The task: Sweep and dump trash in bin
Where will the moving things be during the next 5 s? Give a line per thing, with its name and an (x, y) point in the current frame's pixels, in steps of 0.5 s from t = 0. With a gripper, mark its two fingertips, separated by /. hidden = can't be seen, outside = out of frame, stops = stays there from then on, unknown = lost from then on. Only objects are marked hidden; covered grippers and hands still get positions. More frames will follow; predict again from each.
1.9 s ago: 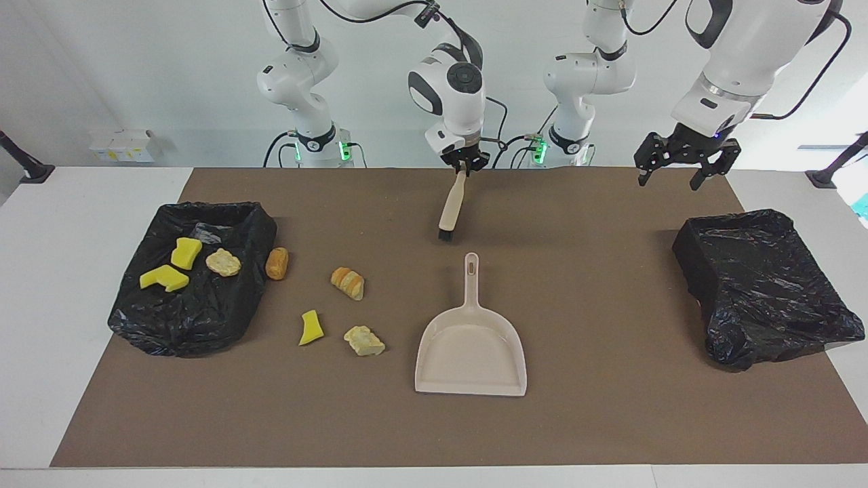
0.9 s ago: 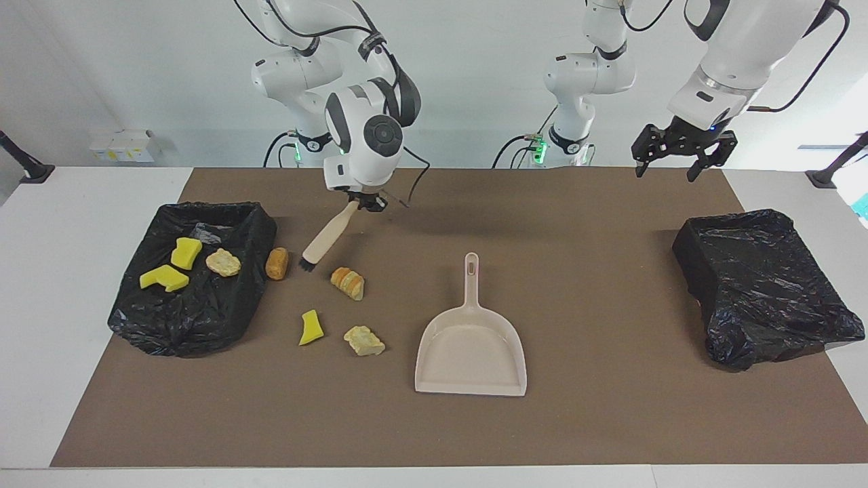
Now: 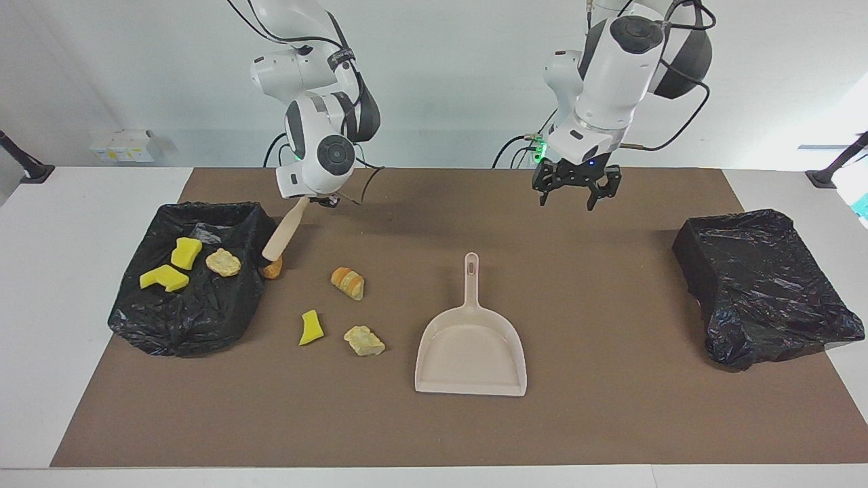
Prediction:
beige hand brush: (285, 230) (331, 235) (319, 230) (291, 240) (284, 245) (314, 246) (312, 249) (291, 266) (285, 309) (318, 315) (356, 293)
beige dustpan: (471, 343) (471, 343) (471, 343) (471, 343) (471, 343) (465, 346) (469, 350) (483, 339) (501, 303) (495, 291) (494, 290)
brown bread roll: (274, 264) (293, 264) (290, 266) (289, 264) (290, 264) (316, 264) (329, 264) stops
striped croissant piece: (347, 282) (347, 282) (347, 282) (347, 282) (347, 282) (347, 282) (347, 282) (347, 282) (347, 282) (351, 280) (365, 270)
yellow sponge piece: (311, 328) (311, 328) (311, 328) (311, 328) (311, 328) (311, 328) (311, 328) (311, 328) (312, 325) (328, 310) (366, 287)
robot's left gripper: (524, 215)/(566, 218) (485, 239)/(525, 240) (458, 253)/(496, 253) (448, 260)/(485, 260) (451, 267)/(481, 268) (466, 273)/(479, 275) (501, 283)/(514, 289) (550, 270)/(561, 280) (573, 259)/(579, 271) (566, 257)/(571, 268) (564, 257)/(569, 268)
robot's right gripper: (309, 199)/(317, 204) (345, 196)/(354, 200) (317, 194)/(326, 199) (294, 204)/(303, 208) (303, 210)/(313, 213) (331, 207)/(341, 208) (307, 204)/(318, 205) (285, 229)/(296, 229) (271, 278)/(282, 277) (292, 278)/(303, 275) (338, 258)/(347, 254)

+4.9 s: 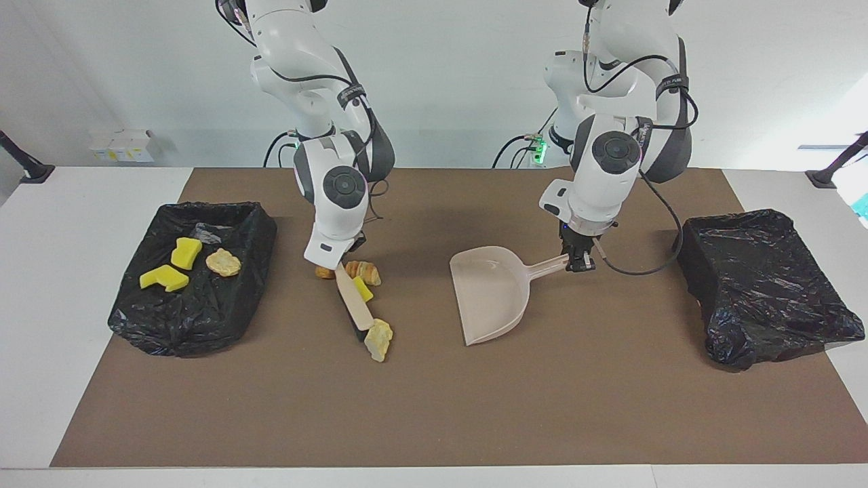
beige hand brush: (351, 296) (370, 287) (326, 269) (308, 257) (325, 253) (336, 251) (380, 260) (423, 259) (440, 255) (363, 274) (300, 299)
brown bread roll: (328, 264) (328, 264) (328, 264) (332, 264) (342, 263) (349, 263) (392, 274) (424, 303) (433, 310) stops
striped croissant piece: (364, 272) (370, 264) (369, 266) (370, 266) (373, 267) (376, 267) (417, 268) (442, 276) (463, 281) stops
yellow sponge piece: (361, 289) (381, 282) (358, 308) stops
robot's right gripper: (329, 261)/(338, 257) (341, 246)/(351, 243) (297, 219)/(308, 218) (294, 213)/(305, 214) (335, 218)/(344, 220) (371, 223)/(379, 227) (414, 229)/(423, 232) (459, 221)/(468, 224) (415, 223)/(424, 225) (333, 246)/(344, 248) (295, 263)/(306, 262)

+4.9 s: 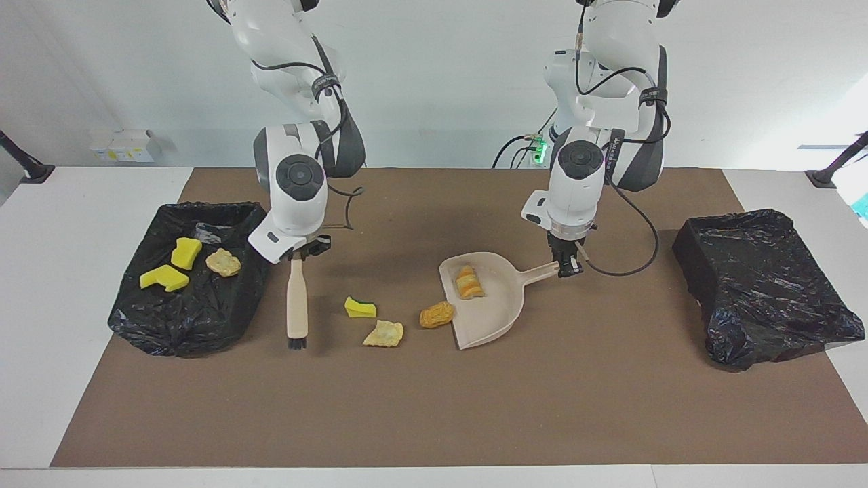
beige hand brush: (296, 298) (336, 306) (405, 300) (458, 274) (394, 264) (388, 252) (400, 252) (441, 250) (441, 246) (436, 239) (439, 214)
beige dustpan: (487, 296) (488, 297) (488, 297) (488, 297) (488, 297) (488, 296) (487, 291) (487, 291) (488, 291) (490, 289) (531, 288)
brown bread roll: (437, 314) (437, 314) (446, 294) (508, 297) (509, 297) (508, 296) (507, 293) (507, 293) (508, 293) (510, 293) (548, 293)
striped croissant piece: (468, 282) (471, 285) (471, 285) (491, 279) (491, 281) (491, 280) (491, 275) (491, 275) (492, 275) (496, 274) (535, 274)
yellow sponge piece: (359, 308) (359, 308) (416, 281) (435, 260) (414, 272) (408, 272) (419, 268) (449, 266) (459, 263) (468, 268) (509, 266)
pale bread chunk: (384, 333) (384, 333) (427, 304) (484, 292) (480, 302) (479, 301) (477, 296) (477, 296) (478, 295) (481, 293) (518, 291)
robot's left gripper: (557, 263)/(563, 274) (557, 262)/(564, 273) (557, 262)/(564, 272) (557, 262)/(564, 273) (557, 262)/(564, 273) (558, 264)/(563, 275) (559, 264)/(564, 275) (560, 264)/(565, 275) (561, 265)/(565, 276) (566, 269)/(570, 280) (608, 276)/(611, 288)
robot's right gripper: (291, 262)/(302, 262) (342, 268)/(352, 266) (416, 253)/(425, 250) (431, 243)/(441, 241) (386, 218)/(397, 218) (378, 218)/(387, 218) (399, 216)/(408, 217) (449, 212)/(459, 212) (441, 203)/(451, 203) (440, 195)/(451, 196) (437, 173)/(447, 173)

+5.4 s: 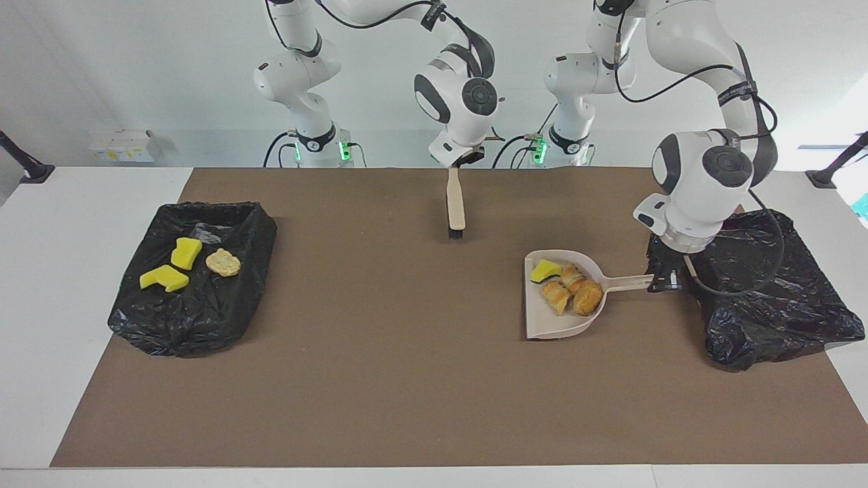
beige dustpan: (570, 291) (606, 282) (651, 269) (723, 255) (781, 250) (810, 254) (822, 252) (824, 251) (830, 250) (831, 251) (806, 264)
brown bread roll: (587, 297) (626, 286) (674, 272) (748, 252) (809, 243) (837, 248) (796, 253) (760, 256) (753, 258) (751, 258) (732, 266)
striped croissant piece: (572, 278) (608, 267) (648, 253) (716, 237) (771, 232) (800, 236) (795, 237) (766, 245) (755, 249) (755, 250) (752, 260)
yellow sponge piece: (545, 270) (578, 260) (618, 247) (684, 235) (737, 234) (763, 241) (746, 238) (728, 234) stops
pale bread chunk: (556, 296) (593, 287) (637, 274) (712, 258) (773, 253) (798, 258) (769, 263) (742, 265) (736, 266) stops
robot's left gripper: (650, 277)/(653, 289) (688, 266)/(693, 278) (740, 237)/(748, 249) (799, 214)/(809, 225) (851, 195)/(865, 206) outside outside outside outside outside outside
robot's right gripper: (448, 165)/(457, 165) (451, 171)/(463, 172) (443, 169)/(477, 171) (412, 163)/(451, 164) (349, 165)/(392, 159) (270, 174)/(318, 167) (207, 180)/(257, 177) (203, 175)/(251, 178) (209, 174)/(257, 178) stops

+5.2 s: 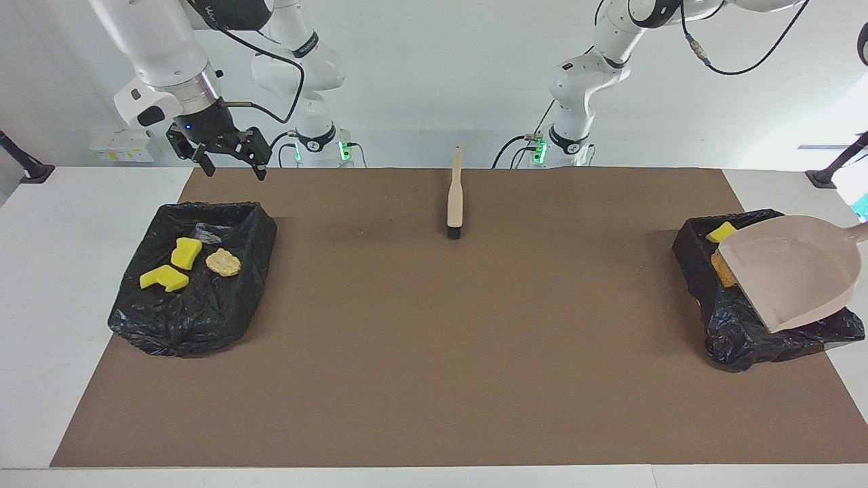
beige dustpan: (797, 268) (731, 272) (647, 271) (538, 287) (492, 308) (463, 326) (456, 340) stops
robot's left gripper: outside (814, 214)/(827, 226) (713, 213)/(725, 225) (600, 212)/(613, 221) (527, 221)/(542, 227) (474, 245)/(488, 247) (456, 262)/(470, 263) (447, 269)/(460, 270) (445, 270)/(474, 272) (471, 275)/(511, 280) (544, 251)/(588, 254)

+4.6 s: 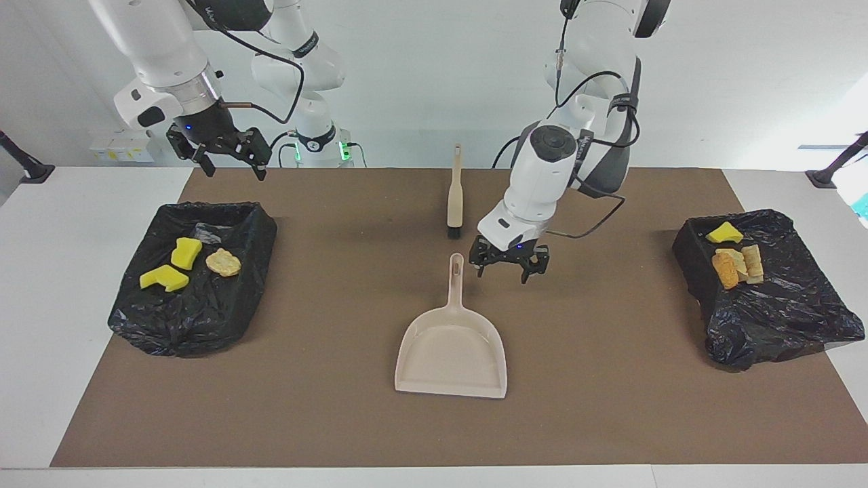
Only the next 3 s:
robot's left gripper: (481, 275)/(522, 280) (562, 243)/(608, 246) (632, 187)/(680, 191) (650, 138)/(699, 143) (648, 126)/(697, 130) (651, 131)/(700, 135) (652, 132)/(701, 136)

